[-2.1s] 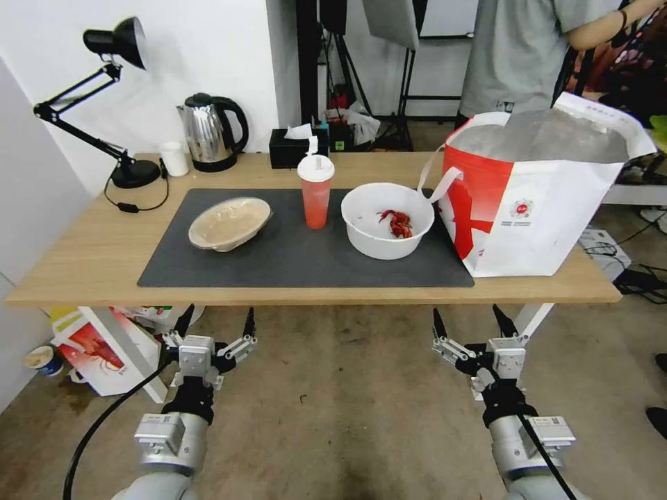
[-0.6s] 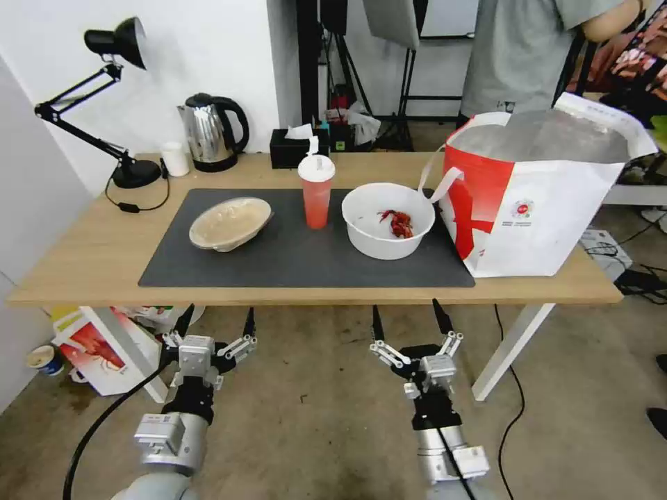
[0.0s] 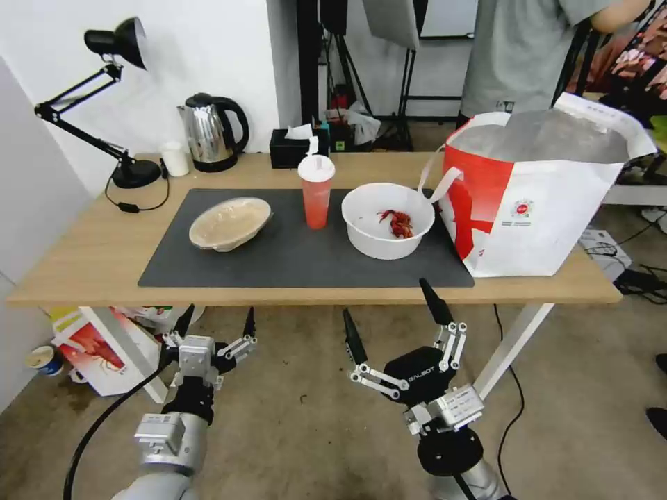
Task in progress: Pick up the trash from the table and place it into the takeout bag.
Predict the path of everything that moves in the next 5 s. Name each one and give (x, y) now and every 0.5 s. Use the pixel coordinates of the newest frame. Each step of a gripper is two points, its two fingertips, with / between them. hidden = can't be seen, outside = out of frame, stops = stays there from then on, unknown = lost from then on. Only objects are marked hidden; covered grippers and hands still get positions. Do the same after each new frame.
right gripper: (345, 308)/(422, 278) (376, 283)/(452, 253) (401, 251)/(472, 221) (422, 216)/(487, 184) (412, 184)/(471, 144) (418, 192)/(466, 145) (428, 210)/(463, 156) (437, 224)/(458, 166) (442, 232)/(449, 175) (400, 228)/(397, 172) (335, 215)/(327, 156)

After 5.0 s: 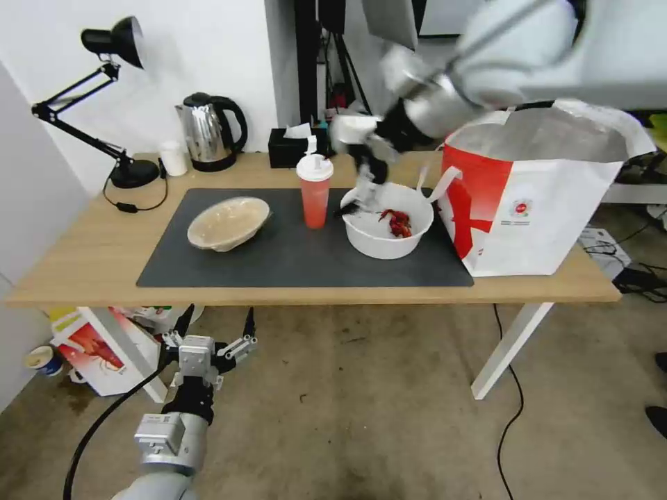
right gripper: (335, 215)/(327, 156) (292, 210)/(283, 152) (360, 229)/(345, 180) (401, 235)/(386, 187) (401, 242)/(386, 197) (400, 249)/(386, 206) (399, 255)/(387, 216) (402, 258)/(392, 219) (403, 258)/(394, 221) (395, 252)/(386, 217) (391, 253)/(383, 219)

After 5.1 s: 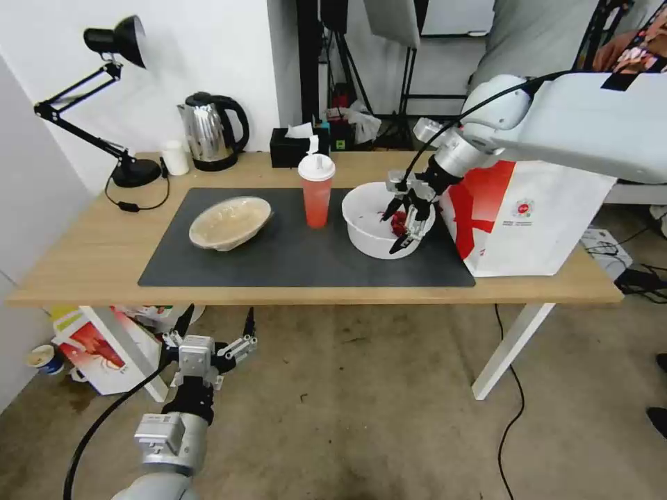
right gripper: (390, 253)/(382, 220) (390, 258)/(383, 225) (386, 264)/(380, 231) (381, 263)/(377, 235) (380, 257)/(380, 240) (379, 252)/(382, 244) (381, 253)/(384, 247) (381, 257)/(383, 247) (378, 262)/(379, 246) (378, 268)/(374, 245) (378, 277)/(373, 247)

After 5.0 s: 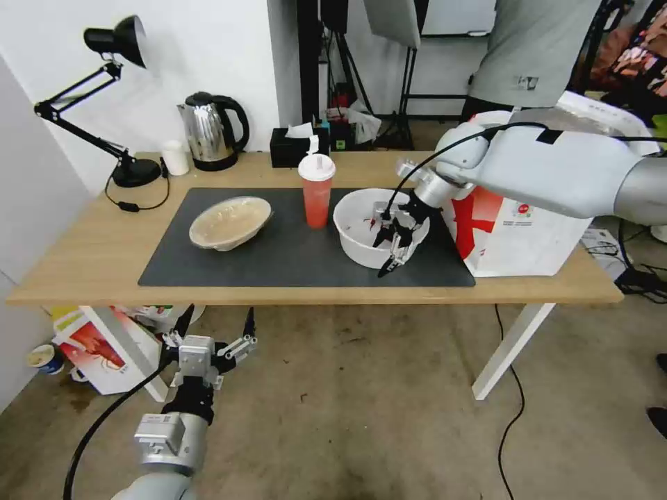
white plastic bowl with crayfish shells: (381, 228) (381, 228) (379, 228) (381, 225) (394, 211) (401, 195) (386, 167) (385, 132) (406, 113) (435, 100) (459, 93)
right gripper: (378, 277)/(373, 247) (374, 274)/(375, 247) (372, 267)/(376, 250) (378, 255)/(382, 248) (390, 237)/(393, 230) (396, 218)/(399, 211) (382, 194)/(385, 188) (382, 160)/(385, 154) (402, 141)/(405, 135) (428, 129)/(431, 122) (450, 123)/(454, 116)

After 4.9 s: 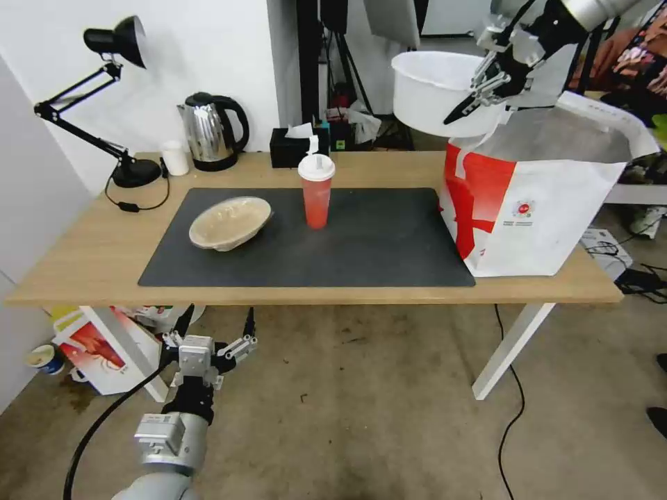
white plastic bowl with crayfish shells: (452, 94) (485, 91) (519, 102) (539, 105) (531, 105) (522, 105) (519, 105) hidden hidden hidden hidden
right gripper: (444, 123)/(447, 117) (476, 122)/(479, 116) (508, 133)/(511, 127) (526, 136)/(529, 130) (518, 138)/(521, 132) (510, 139)/(513, 133) (502, 142)/(507, 132) (508, 145)/(513, 118) (501, 139)/(508, 101) (442, 145)/(462, 105) (425, 155)/(461, 121)

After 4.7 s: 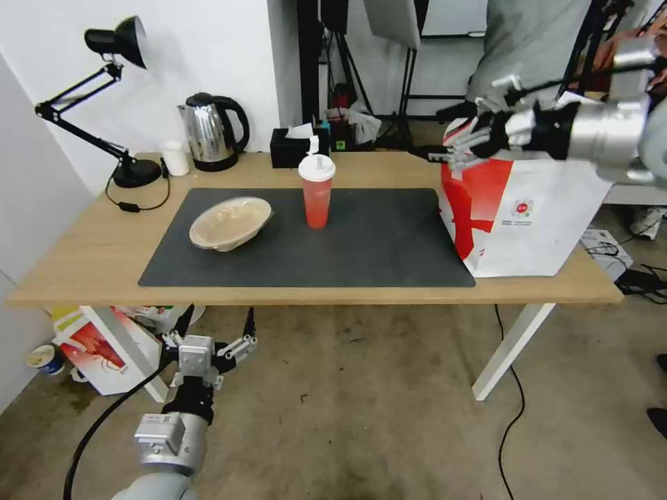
right gripper: (409, 151)/(436, 114) (435, 158)/(478, 126) (457, 171)/(514, 145) (457, 205)/(519, 188) (457, 240)/(523, 231) (451, 264)/(520, 258) (441, 279)/(512, 274) (431, 295)/(504, 290) (428, 296)/(499, 291) (427, 276)/(494, 265) (410, 263)/(467, 244)

